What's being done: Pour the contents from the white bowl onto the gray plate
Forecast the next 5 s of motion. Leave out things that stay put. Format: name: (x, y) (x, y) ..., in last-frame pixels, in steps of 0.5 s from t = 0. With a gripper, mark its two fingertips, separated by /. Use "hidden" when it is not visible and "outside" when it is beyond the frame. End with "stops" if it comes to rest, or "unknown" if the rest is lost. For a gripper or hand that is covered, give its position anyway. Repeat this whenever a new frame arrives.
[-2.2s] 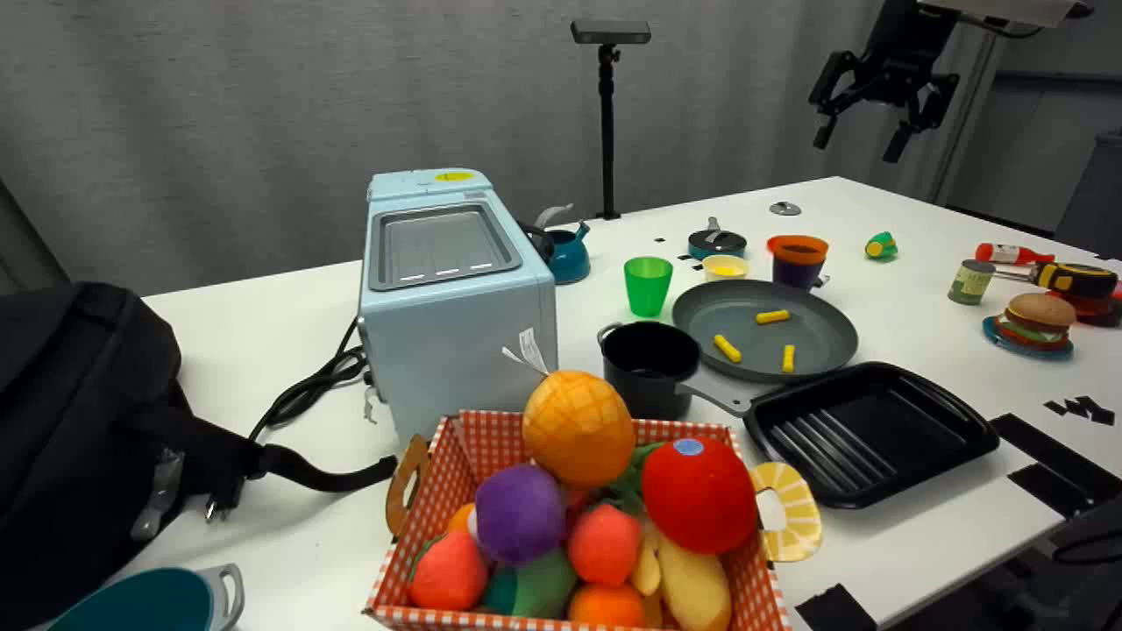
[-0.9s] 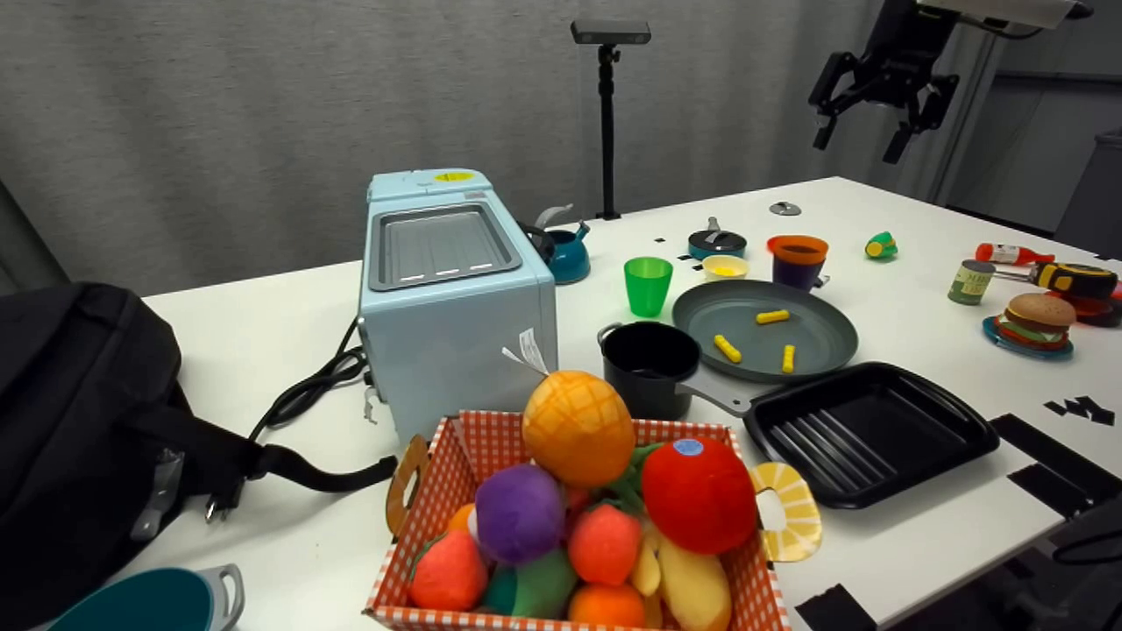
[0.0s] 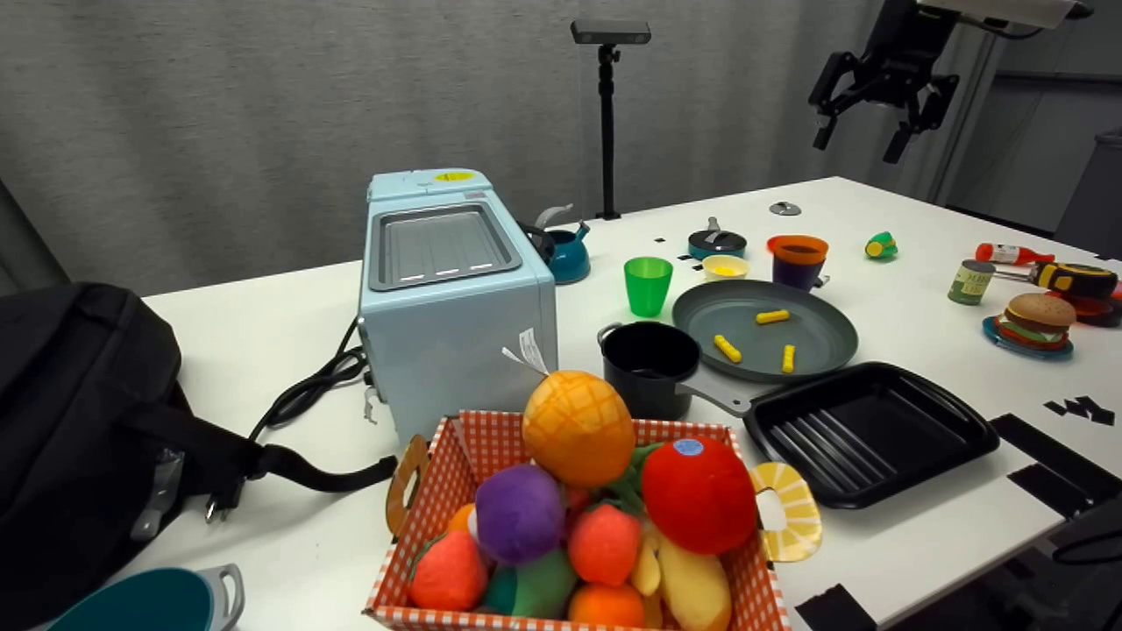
gripper: (889, 162)/(823, 150) (888, 163)/(823, 151) (846, 178)/(780, 167) (780, 176)/(718, 164) (769, 185)/(713, 175) (767, 185)/(711, 174) (757, 202)/(701, 193) (752, 224)/(699, 219) (742, 248)/(691, 245) (723, 255)/(674, 251) (717, 264)/(670, 260)

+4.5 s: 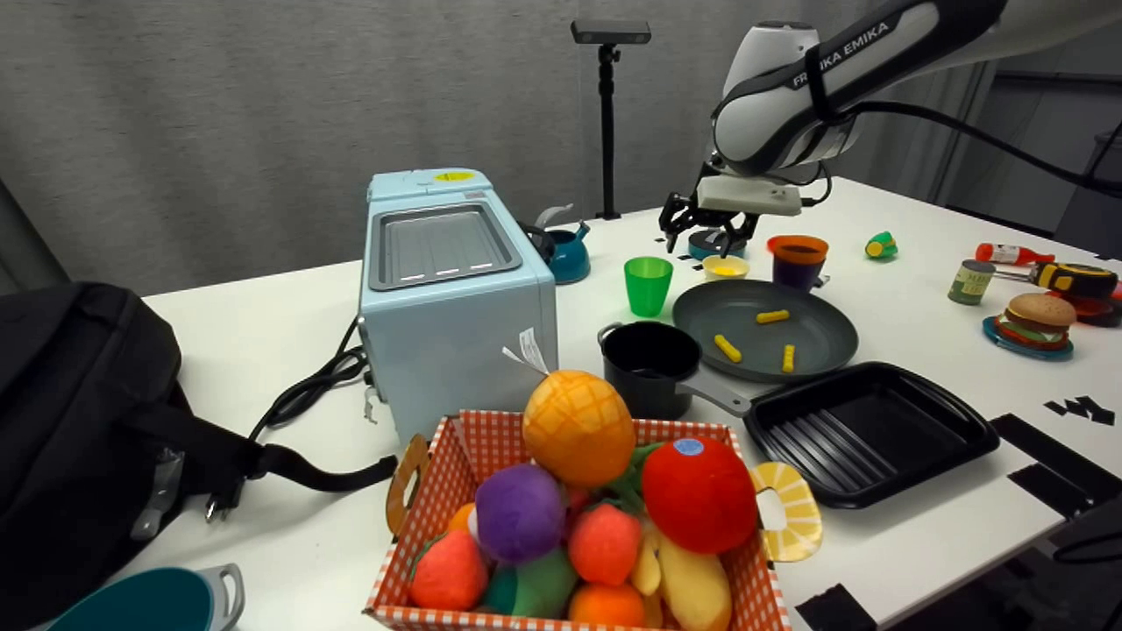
small white bowl: (726, 268) (726, 268) (726, 268) (719, 265) (719, 245) (730, 220) (736, 227) (747, 235) (800, 260) (847, 282) (840, 281)
purple cup with orange rim: (799, 265) (799, 265) (799, 265) (799, 265) (799, 265) (799, 265) (799, 265) (800, 265) (816, 270) (829, 273) (830, 274)
gripper: (722, 256)/(673, 252) (718, 264)/(671, 261) (714, 271)/(687, 270) (699, 262)/(696, 262) (699, 239)/(698, 239) (716, 216)/(715, 216) (726, 229)/(724, 230) (734, 231)/(733, 231) (782, 248)/(782, 248) (858, 288)/(859, 288) (847, 267)/(848, 266)

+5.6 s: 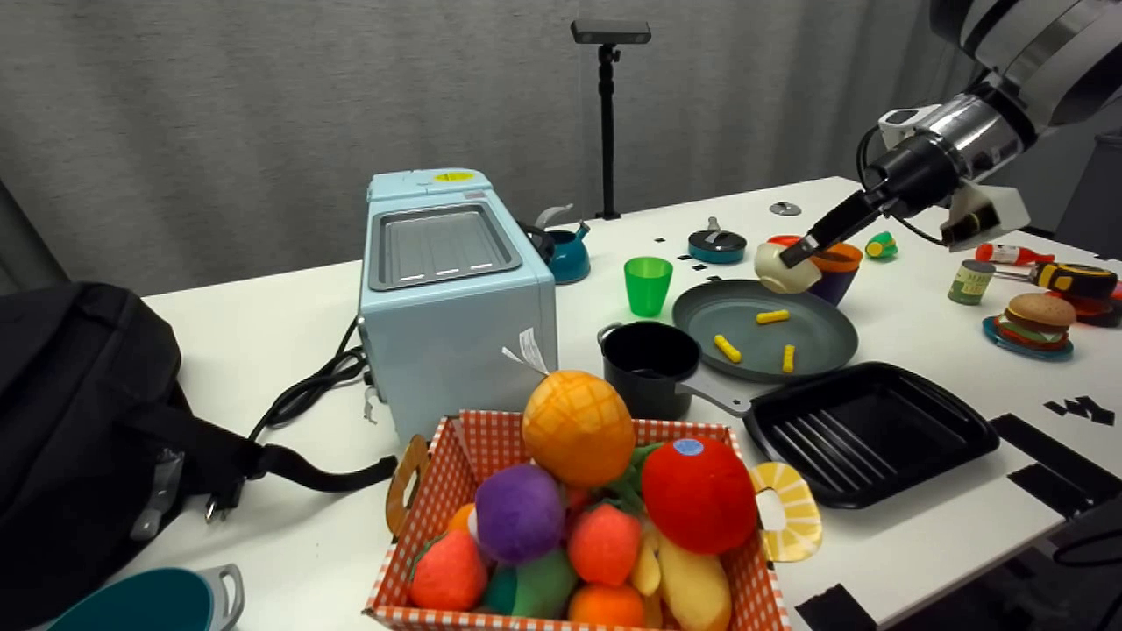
small white bowl: (787, 268) (780, 290) (798, 333) (803, 323) (810, 308) (825, 297) (841, 299) (819, 278) (797, 258) (763, 238) (707, 222)
yellow toy fry: (789, 358) (790, 358) (803, 361) (810, 363) stops
gripper: (788, 267)/(788, 267) (771, 287)/(770, 287) (782, 329)/(781, 329) (802, 330)/(799, 329) (780, 304)/(778, 304) (798, 298)/(795, 298) (818, 311)/(815, 311) (813, 296)/(810, 296) (795, 280)/(791, 280) (738, 236)/(735, 236) (684, 212)/(682, 212)

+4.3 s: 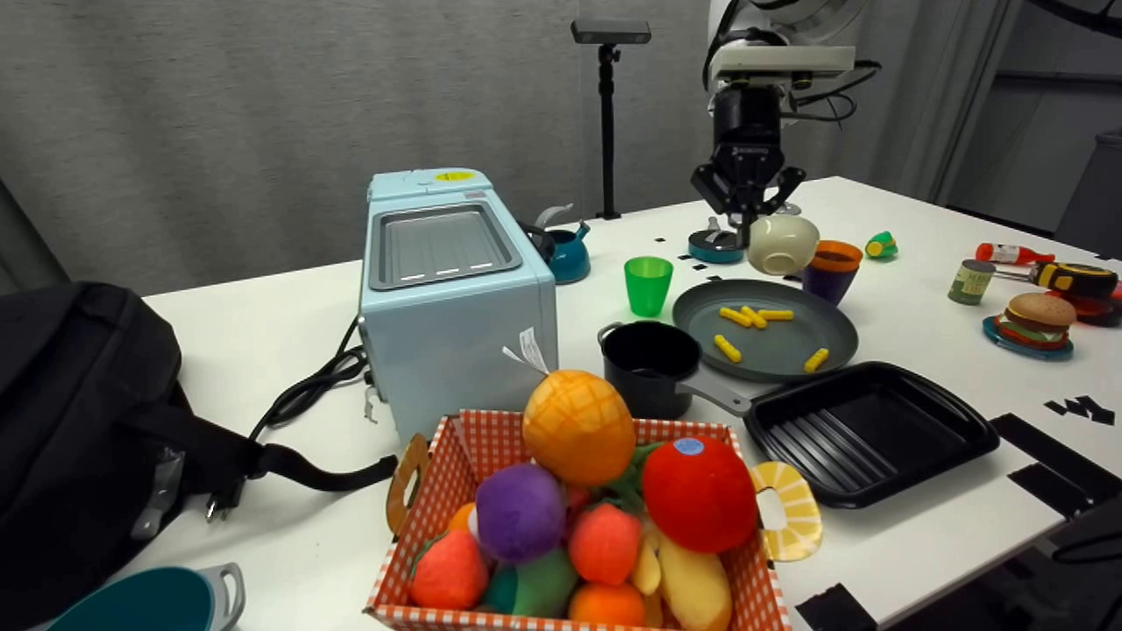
small white bowl: (782, 244) (726, 227) (694, 217) (697, 216) (707, 223) (713, 231) (714, 243) (715, 257) (715, 268) stops
gripper: (753, 251)/(750, 251) (701, 218)/(699, 217) (665, 207)/(663, 206) (674, 203)/(673, 203) (691, 218)/(690, 218) (699, 227)/(697, 227) (711, 228)/(687, 225) (724, 225)/(678, 219) (732, 226)/(685, 221) (785, 176)/(740, 174) (809, 175)/(769, 173)

